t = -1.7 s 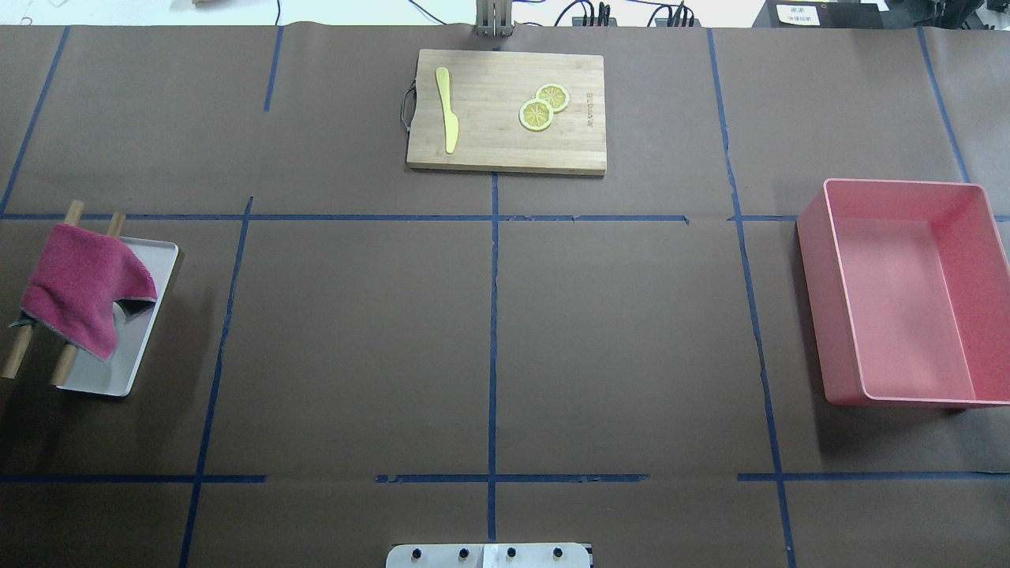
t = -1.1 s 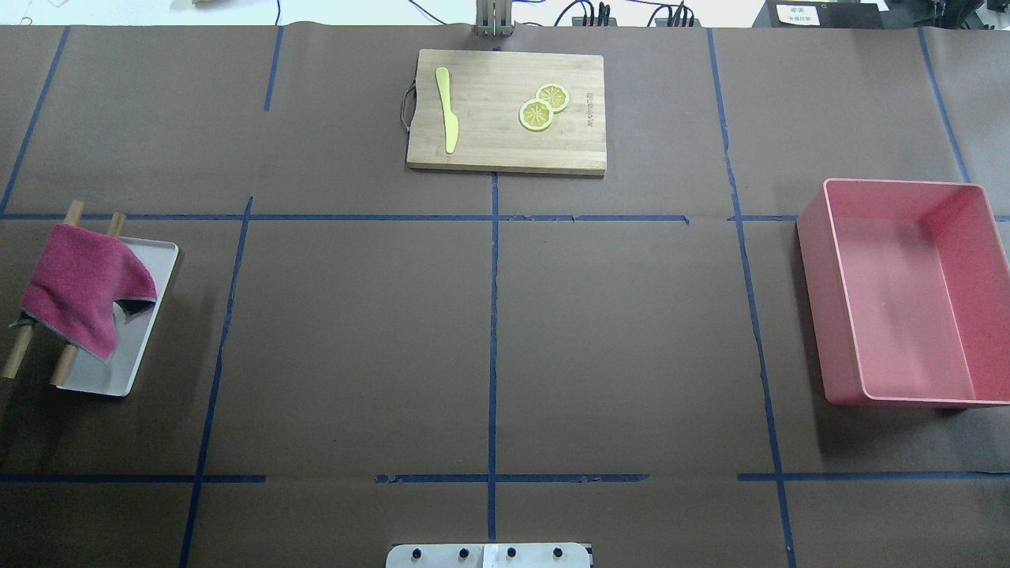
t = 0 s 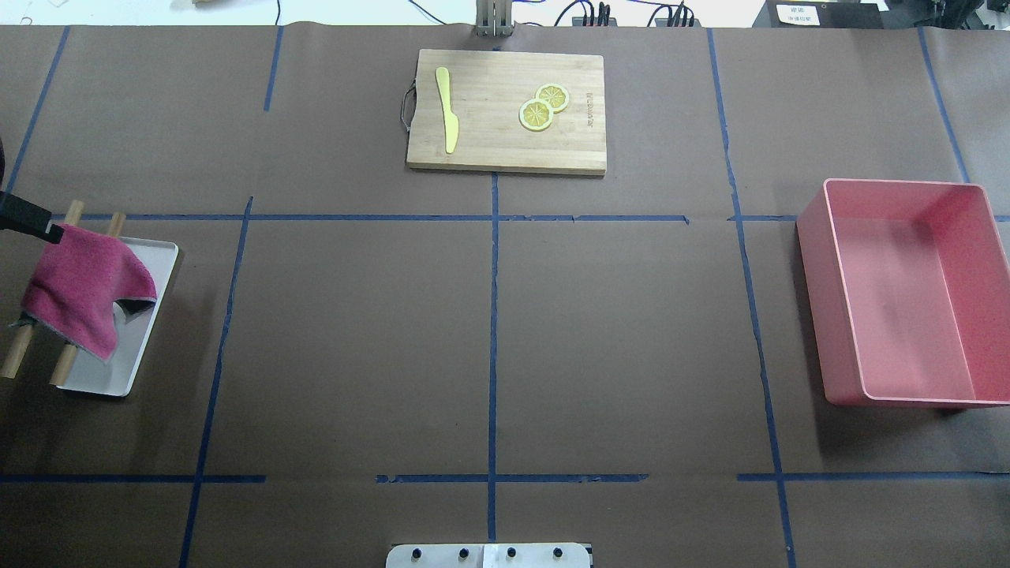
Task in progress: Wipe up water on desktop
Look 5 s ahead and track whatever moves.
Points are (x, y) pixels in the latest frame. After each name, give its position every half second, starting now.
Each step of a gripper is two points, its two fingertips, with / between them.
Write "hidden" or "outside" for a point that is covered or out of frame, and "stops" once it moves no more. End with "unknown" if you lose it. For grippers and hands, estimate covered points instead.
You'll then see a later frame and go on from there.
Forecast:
pink cloth with grey edge: (85, 286) (85, 286) (85, 285) (85, 282) (93, 271) (101, 261) (138, 244) (265, 233) (360, 249) (422, 254) (455, 248)
robot's left gripper: (5, 231)/(63, 237) (21, 250)/(81, 257) (49, 256)/(70, 259) (57, 256)/(59, 256) (53, 254)/(56, 255) (64, 240)/(66, 240) (120, 197)/(123, 196) (246, 200)/(248, 198) (341, 212)/(342, 210) (392, 214)/(393, 212) (426, 189)/(427, 186)
robot's right gripper: outside outside outside outside outside outside (999, 242)/outside (876, 232)/(913, 195) (745, 238)/(774, 193) (605, 257)/(635, 206) (528, 304)/(561, 245)

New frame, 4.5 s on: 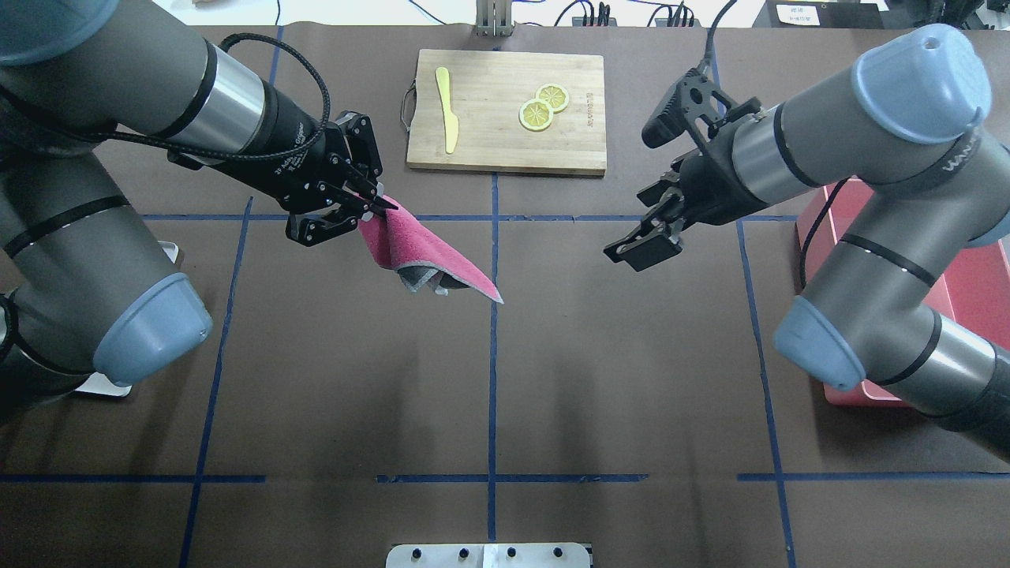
pink cloth with grey edge: (421, 254) (454, 248) (481, 248) (492, 257) (491, 258) (489, 259) (488, 260) (519, 268) (587, 249) (627, 253) (647, 258)
robot's left gripper: (391, 215)/(392, 212) (426, 189)/(427, 186) (453, 219)/(454, 217) (467, 227)/(468, 224) (467, 228)/(468, 225) (467, 228)/(468, 225) (449, 244)/(463, 212) (367, 259)/(414, 195) (271, 249)/(330, 221) (139, 232)/(201, 241) outside/(24, 250)
robot's right gripper: (608, 256)/(638, 205) (529, 303)/(562, 244) (502, 318)/(536, 257) (503, 318)/(535, 261) (512, 302)/(519, 290) (512, 296)/(513, 295) (517, 292)/(518, 291) (553, 273)/(553, 273) (601, 250)/(601, 249) (637, 254)/(638, 254) (659, 259)/(660, 258)

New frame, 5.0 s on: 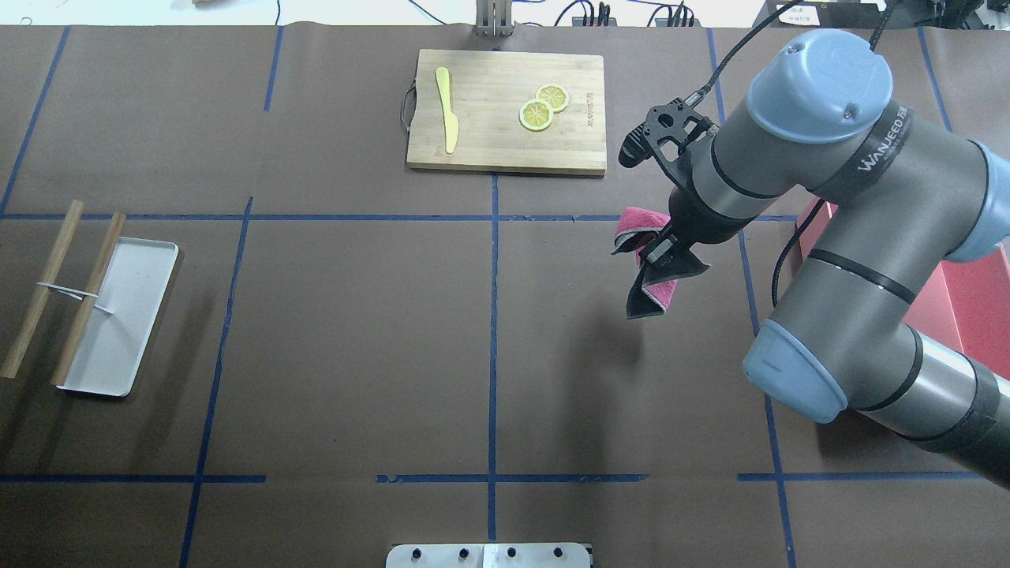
pink cloth with grey edge: (649, 259) (646, 270) (642, 301) (616, 338) (527, 342) (504, 337) (577, 335) (650, 333) (705, 330) (660, 320) (614, 309)
robot's left gripper: outside/(7, 251) outside outside stops
robot's right gripper: (659, 259)/(660, 258) (660, 263)/(661, 263) (655, 314)/(656, 314) (612, 341)/(613, 341) (494, 331)/(495, 330) (487, 333)/(488, 333) (604, 330)/(605, 330) (731, 340)/(732, 340) (702, 336)/(702, 336) (553, 323)/(553, 323) (526, 312)/(526, 312)

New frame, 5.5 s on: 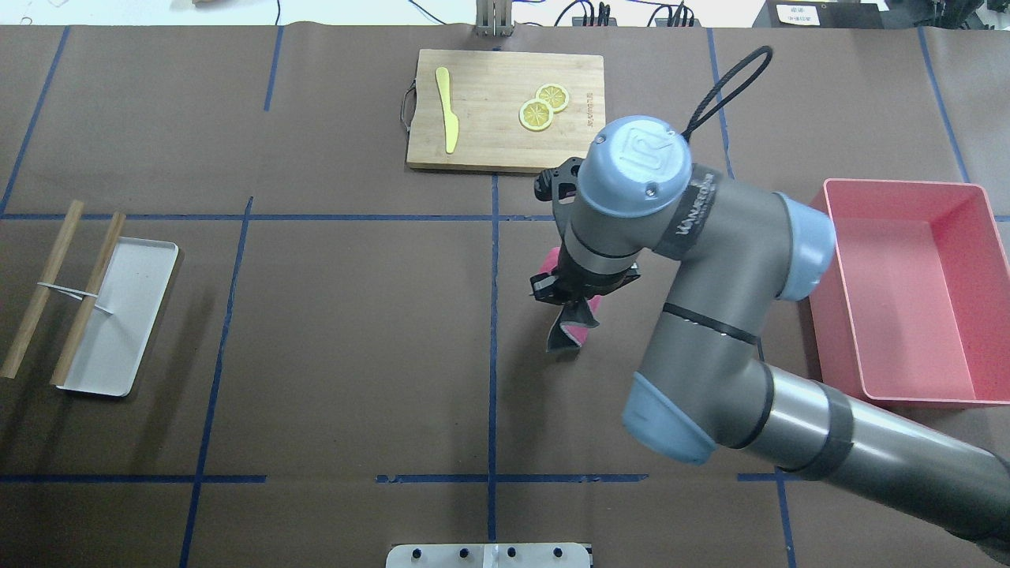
pink cloth with grey edge: (571, 300) (729, 249) (875, 222) (967, 234) (947, 281) (915, 317) stops
robot's right gripper: (612, 292)/(613, 292) (736, 224)/(736, 223) (893, 227)/(894, 227) outside outside outside outside outside outside stops

